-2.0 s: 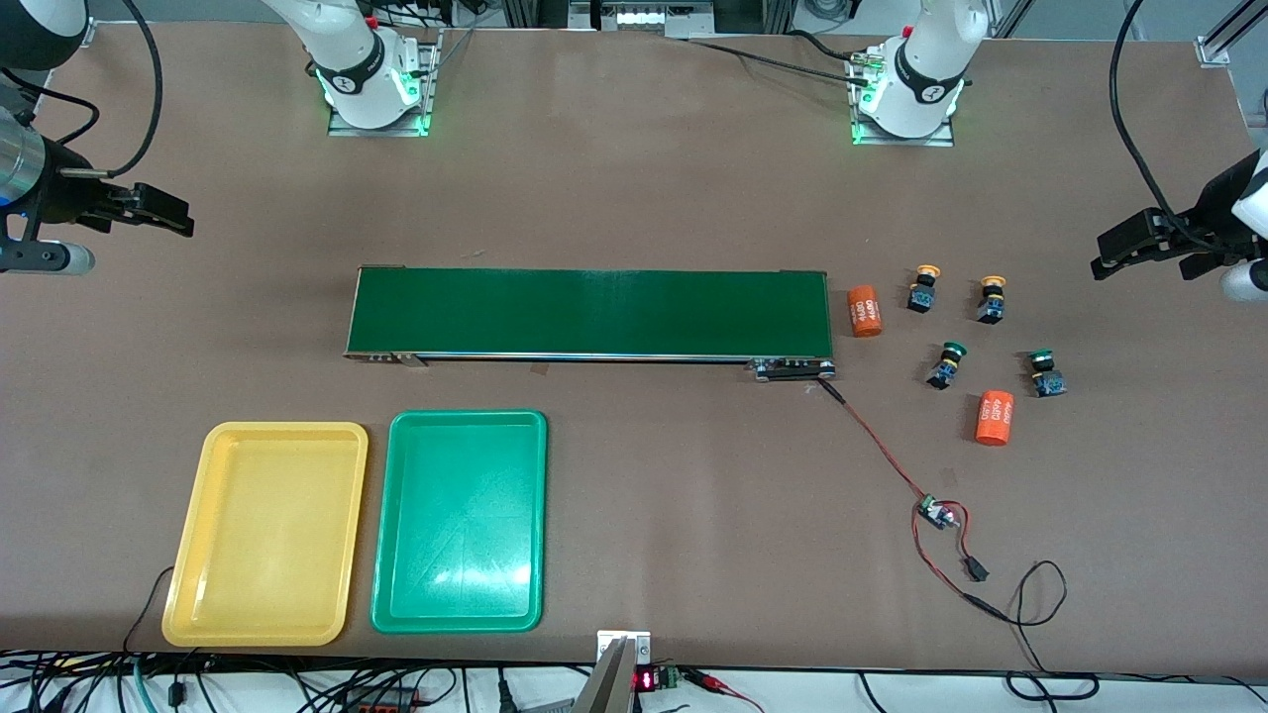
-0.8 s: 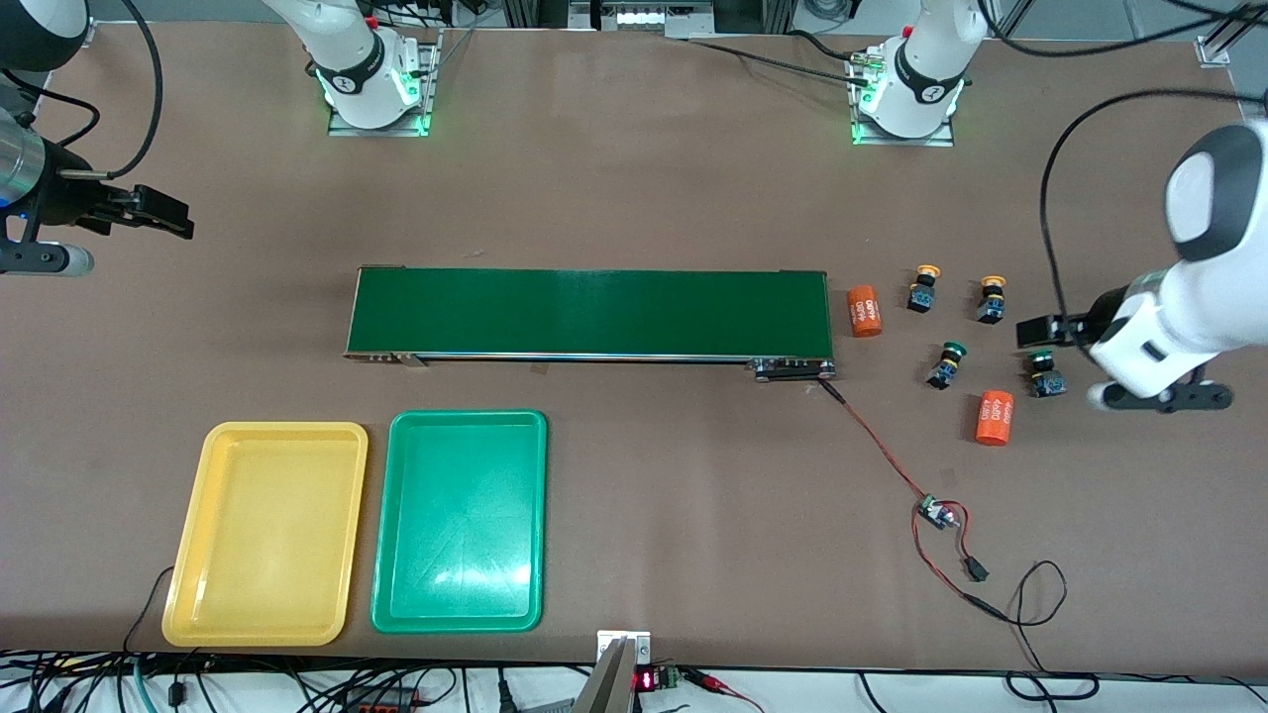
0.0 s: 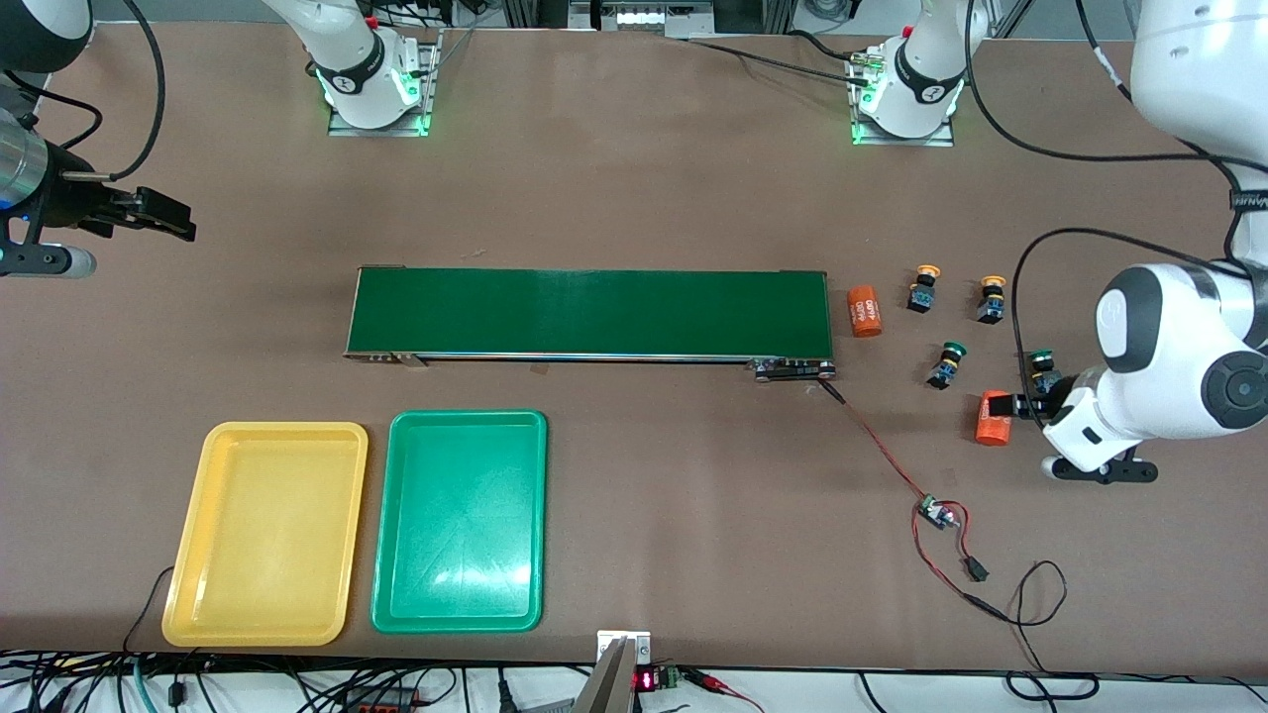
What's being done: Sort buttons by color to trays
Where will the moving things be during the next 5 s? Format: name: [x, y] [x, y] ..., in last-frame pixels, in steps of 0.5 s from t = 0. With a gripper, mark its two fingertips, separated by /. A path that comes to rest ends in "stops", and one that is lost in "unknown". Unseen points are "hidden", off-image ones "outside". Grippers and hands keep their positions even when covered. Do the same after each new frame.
orange cylinder: [995, 416] [995, 416] [990, 415] [963, 404] [897, 369] [834, 336] [801, 319] [789, 310] [781, 305] [772, 299] [761, 301]
robot's left gripper: [995, 410]/[1054, 412] [989, 421]/[1043, 431] [977, 418]/[1006, 425] [940, 395]/[966, 407] [873, 336]/[889, 363] [822, 310]/[827, 340] [806, 298]/[807, 327] [794, 290]/[794, 318] [794, 281]/[794, 328] [836, 304]/[844, 360] [935, 356]/[961, 409]

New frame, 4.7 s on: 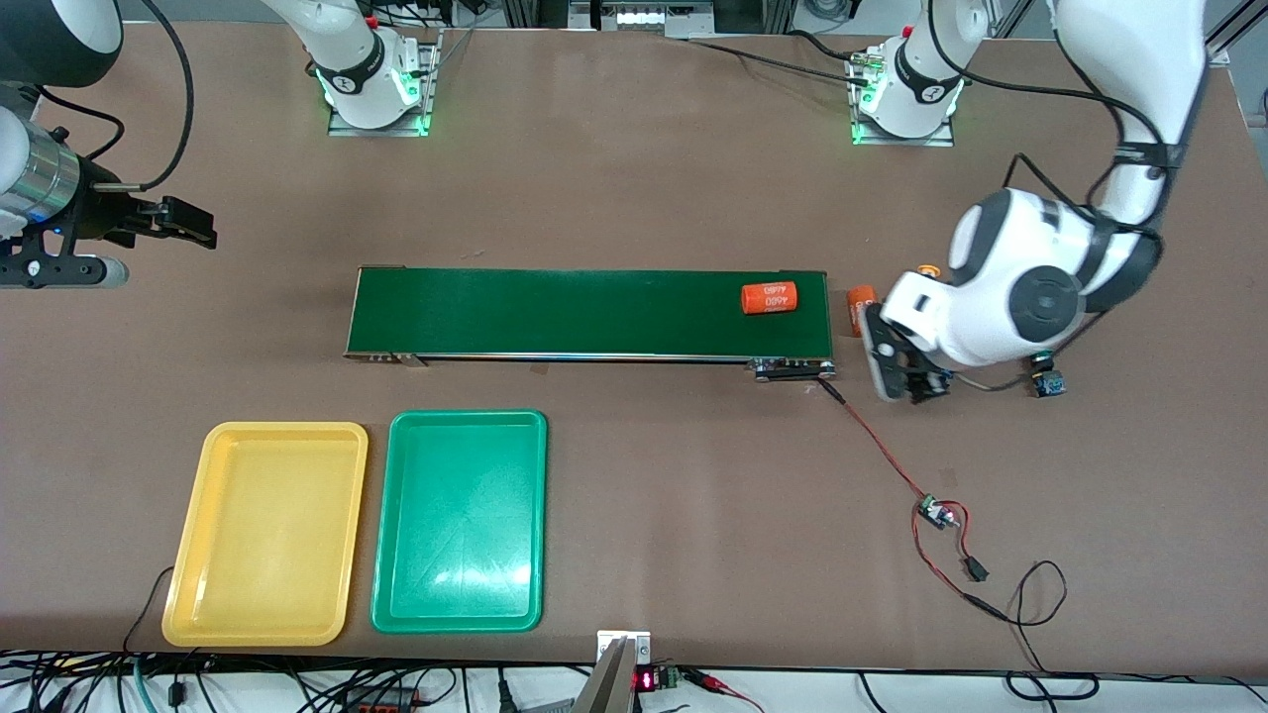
orange cylinder: [769, 297] [757, 303] [744, 309] [732, 309] [720, 306] [708, 305] [696, 305] [685, 305] [673, 305] [662, 305] [650, 305]
robot's left gripper: [882, 326]/[897, 382] [950, 358]/[983, 406] [927, 351]/[973, 378] [920, 354]/[967, 377] [920, 363]/[966, 387] [915, 353]/[958, 376] [940, 366]/[957, 378] [928, 358]/[944, 366] [866, 328]/[885, 334] [779, 297]/[798, 301] [764, 305]/[782, 308]
robot's right gripper: [136, 241]/[211, 242] [136, 241]/[211, 242] [136, 241]/[211, 242] [137, 241]/[213, 242] [147, 243]/[224, 242] [152, 246]/[228, 245] [167, 250]/[240, 247] [172, 254]/[244, 251] [174, 251]/[245, 247] [206, 235]/[271, 234] [348, 218]/[410, 222]

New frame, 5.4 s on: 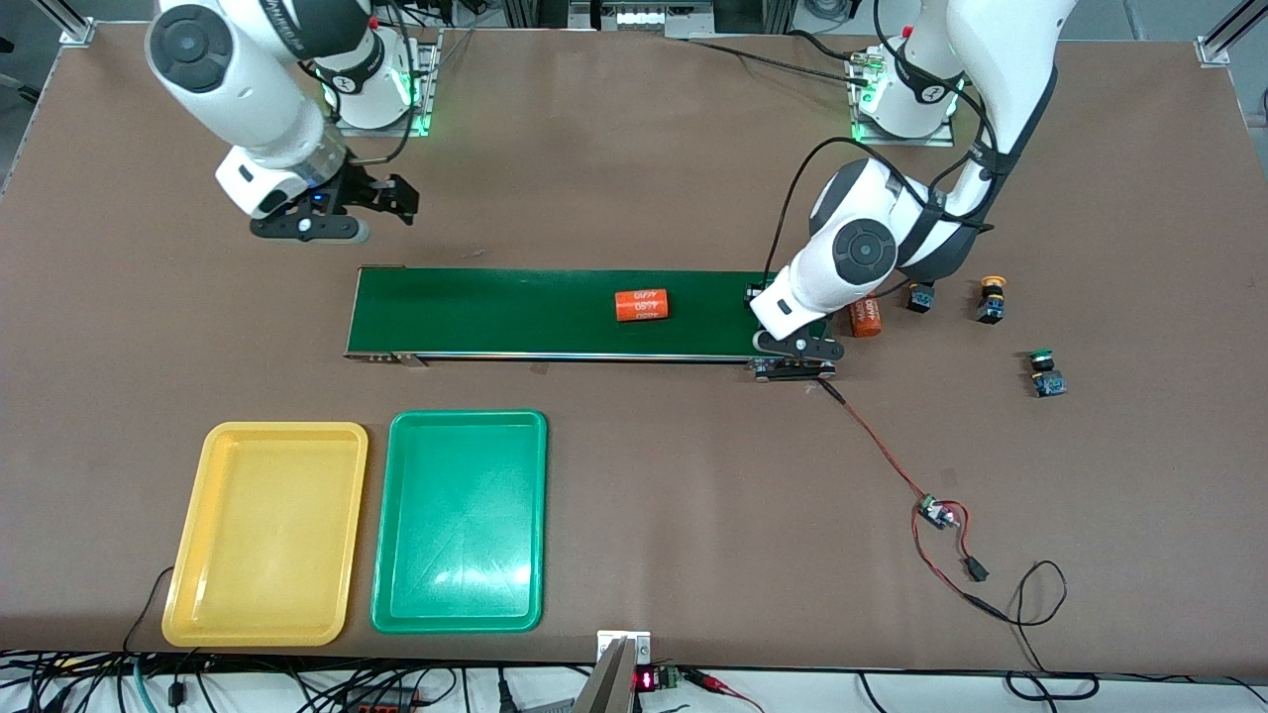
orange cylinder: [640, 305] [629, 305] [619, 305] [607, 305] [595, 305] [584, 305] [571, 304] [559, 303] [547, 303] [535, 303] [523, 303]
green-capped push button: hidden [755, 303] [746, 303] [735, 303] [724, 303] [713, 303] [700, 303] [688, 303] [677, 303] [665, 303] [652, 303]
green-capped push button: [1044, 372] [1044, 372] [1044, 372] [1044, 372] [1044, 372] [1043, 375] [994, 375] [892, 360] [830, 339] hidden hidden
robot's left gripper: [757, 309]/[786, 313] [816, 333]/[872, 334] [971, 370]/[1018, 352] [1037, 362]/[1085, 348] [1025, 368]/[1071, 360] [1028, 373]/[1049, 373] [989, 373]/[1012, 379] [883, 366]/[907, 374] [790, 324]/[813, 329] [765, 296]/[788, 301] [754, 300]/[794, 308]
robot's right gripper: [346, 219]/[407, 220] [301, 231]/[363, 228] [265, 195]/[329, 191] [273, 194]/[336, 191] [342, 221]/[403, 218] [358, 230]/[418, 228] [359, 232]/[419, 230] [358, 232]/[418, 231] [356, 233]/[416, 232] [351, 234]/[410, 234] [377, 240]/[436, 239]

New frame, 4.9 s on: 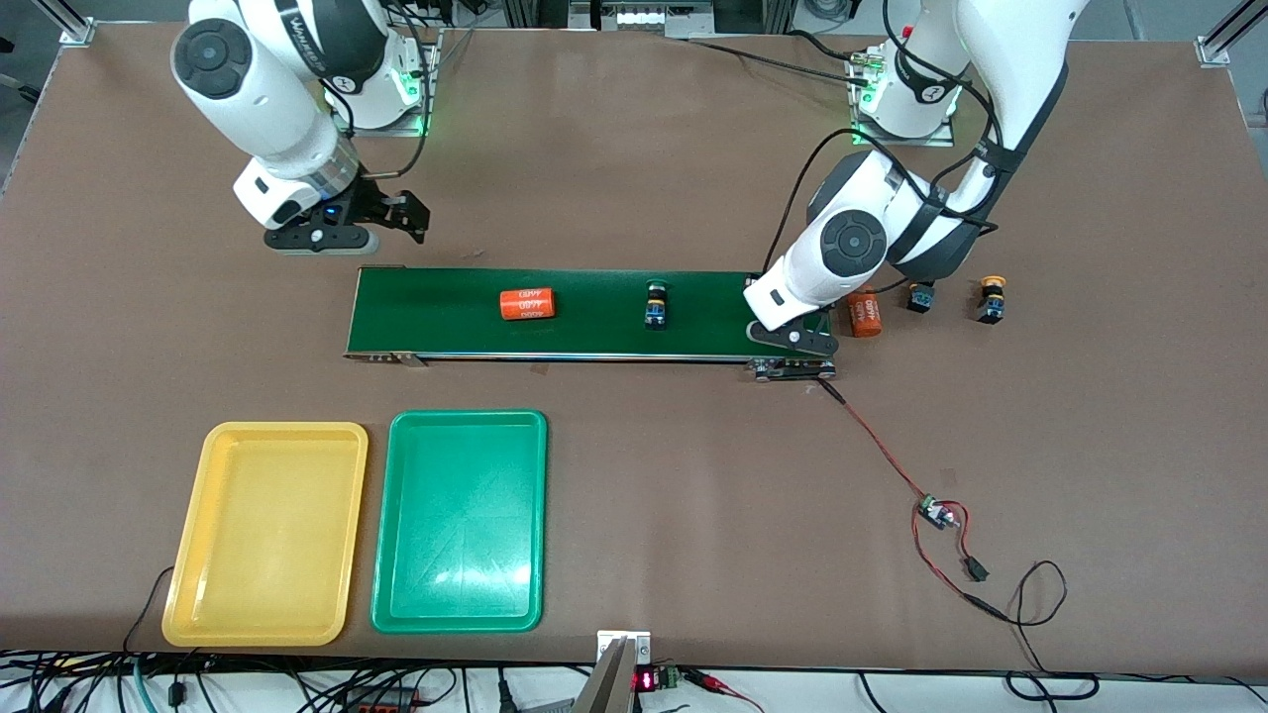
orange cylinder: [527, 303] [514, 303] [502, 303] [490, 303] [478, 303] [466, 303] [454, 303] [443, 303] [432, 303] hidden hidden
green-capped push button: [656, 303] [643, 303] [631, 303] [619, 303] [606, 303] [592, 303] [581, 304] [571, 304] [560, 303] [524, 311] [466, 352]
green-capped push button: hidden [759, 305] [751, 305] [738, 305] [726, 305] [713, 305] [702, 305] [690, 305] [678, 305] [667, 305] [656, 305]
robot's left gripper: [759, 299]/[789, 306] [762, 305]/[816, 314] [894, 342]/[950, 336] [928, 315]/[981, 323] [920, 300]/[966, 315] [910, 295]/[954, 311] [897, 287]/[938, 303] [907, 288]/[927, 296] [925, 297]/[946, 303] [874, 316]/[899, 321] [797, 309]/[822, 312]
robot's right gripper: [359, 239]/[418, 239] [422, 245]/[480, 239] [485, 255]/[541, 249] [503, 268]/[559, 273] [518, 271]/[572, 278] [527, 275]/[581, 280] [532, 288]/[585, 292] [530, 292]/[583, 296] [534, 311]/[576, 315] [518, 323]/[537, 326] [463, 355]/[485, 355]

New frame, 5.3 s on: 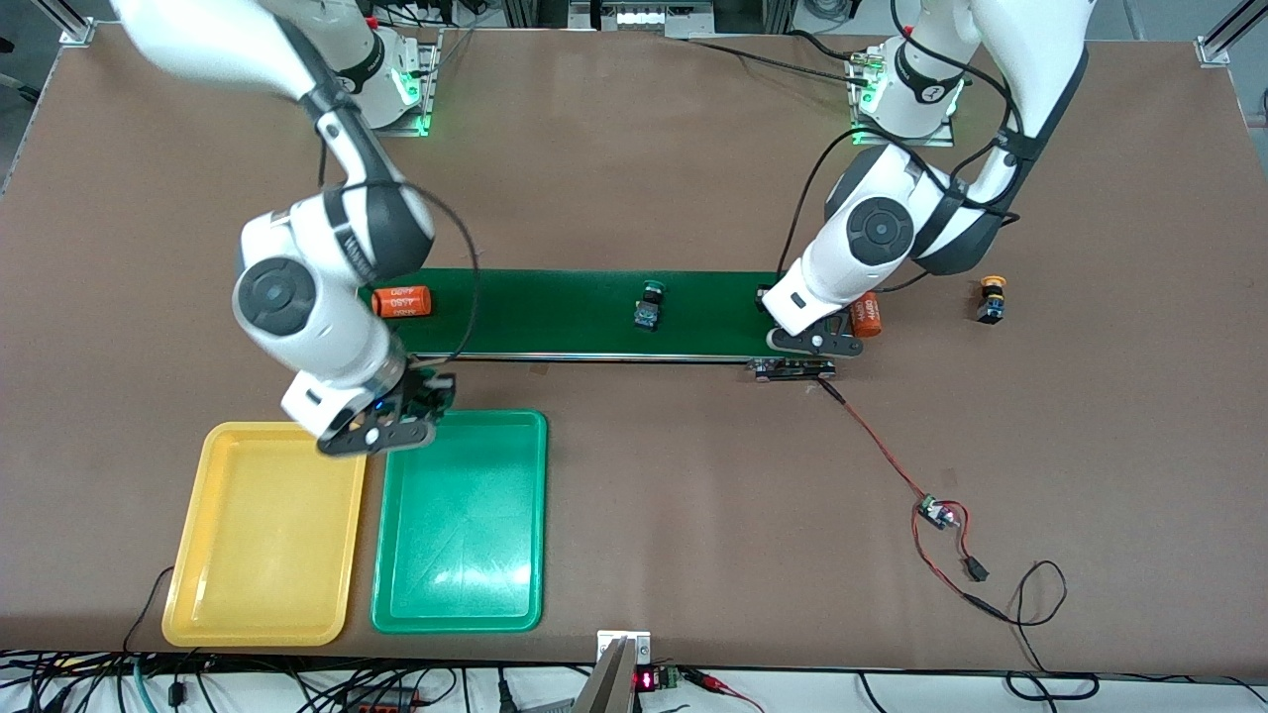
orange cylinder: [402, 301] [394, 301] hidden [365, 299] [355, 299] hidden hidden hidden [293, 329] stops
green-capped push button: [422, 400] [412, 453] [437, 471] [444, 476] stops
green-capped push button: [648, 305] [637, 305] [626, 305] [615, 305] [604, 305] [590, 305] [580, 305] [569, 305] [557, 305] [545, 305] [533, 305]
yellow-capped push button: hidden hidden hidden [758, 315] [746, 315] [735, 313] [723, 313] [712, 313] [700, 313] [688, 313] [676, 313]
orange cylinder: [864, 311] [864, 311] [864, 311] hidden [864, 311] [864, 311] [865, 311] [865, 311] [861, 311] [843, 312] [825, 313]
robot's left gripper: [771, 313]/[795, 316] [759, 316]/[783, 319] [748, 319]/[793, 324] [832, 340]/[886, 345] [890, 326]/[941, 334] [879, 317]/[928, 325] [860, 317]/[909, 322] [850, 309]/[895, 314] [856, 304]/[880, 307] [863, 310]/[889, 316] [838, 298]/[856, 319]
robot's right gripper: [416, 415]/[438, 412] [410, 475]/[432, 471] [436, 491]/[455, 485] [437, 494]/[460, 488] [414, 492]/[467, 477] [406, 431]/[462, 423] [391, 336]/[449, 332] [397, 288]/[455, 292] [329, 296]/[390, 298] [319, 243]/[376, 250] [394, 232]/[449, 237]

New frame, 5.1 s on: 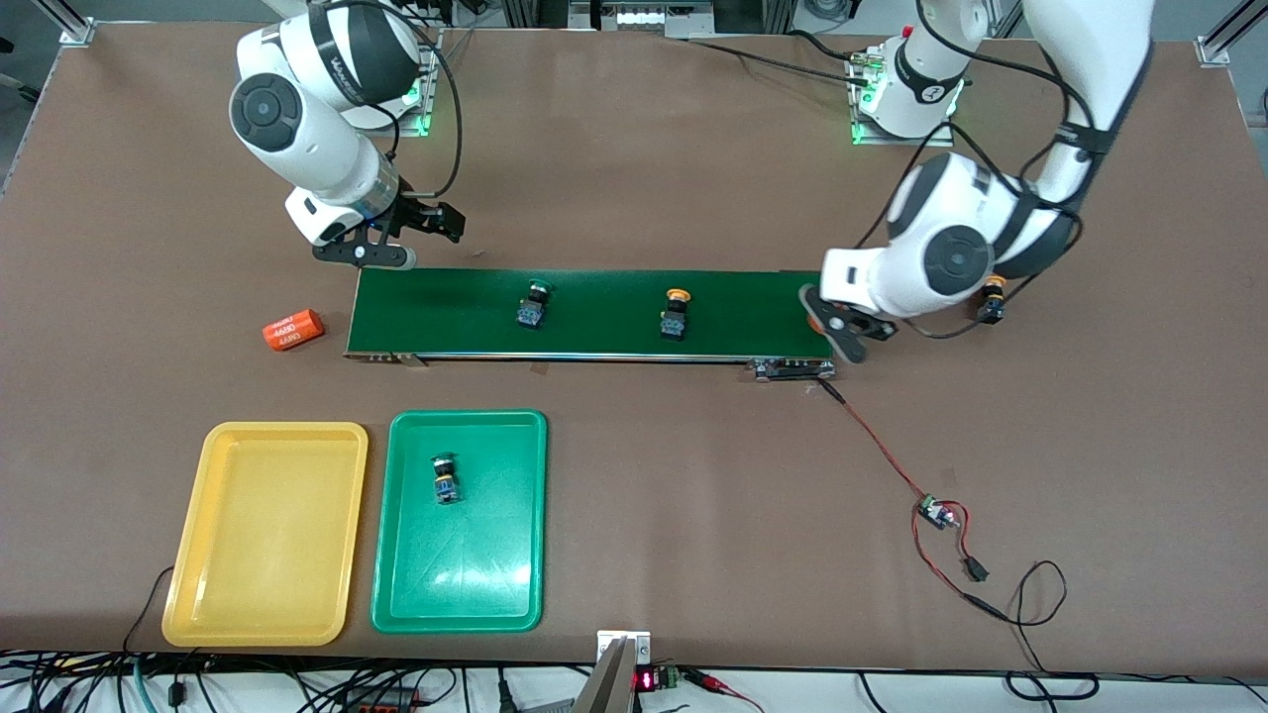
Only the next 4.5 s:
green-capped push button: [531, 305] [522, 305] [511, 303] [500, 303] [489, 303] [478, 303] [467, 303] [455, 303] [444, 303] [432, 310]
yellow-capped push button: [674, 313] [664, 313] [653, 313] [642, 313] [630, 313] [619, 313] [608, 313] [597, 313] [586, 312] [575, 311]
orange cylinder: [822, 313] [792, 296] [784, 300] [778, 301] [771, 303] [762, 307] [752, 307] [742, 307] [731, 307] [720, 307]
robot's left gripper: [827, 293]/[843, 317] [789, 276]/[799, 303] [792, 285]/[799, 312] [788, 286]/[791, 312] [784, 283]/[786, 321] [798, 280]/[807, 332] [916, 308]/[953, 356] [999, 321]/[1042, 353] [990, 321]/[1034, 344] [972, 310]/[1014, 328]
robot's right gripper: [398, 234]/[454, 238] [373, 250]/[427, 257] [391, 249]/[444, 259] [391, 275]/[446, 282] [413, 289]/[466, 298] [415, 299]/[467, 308] [415, 303]/[467, 313] [415, 306]/[466, 317] [419, 317]/[459, 324] [424, 323]/[447, 327]

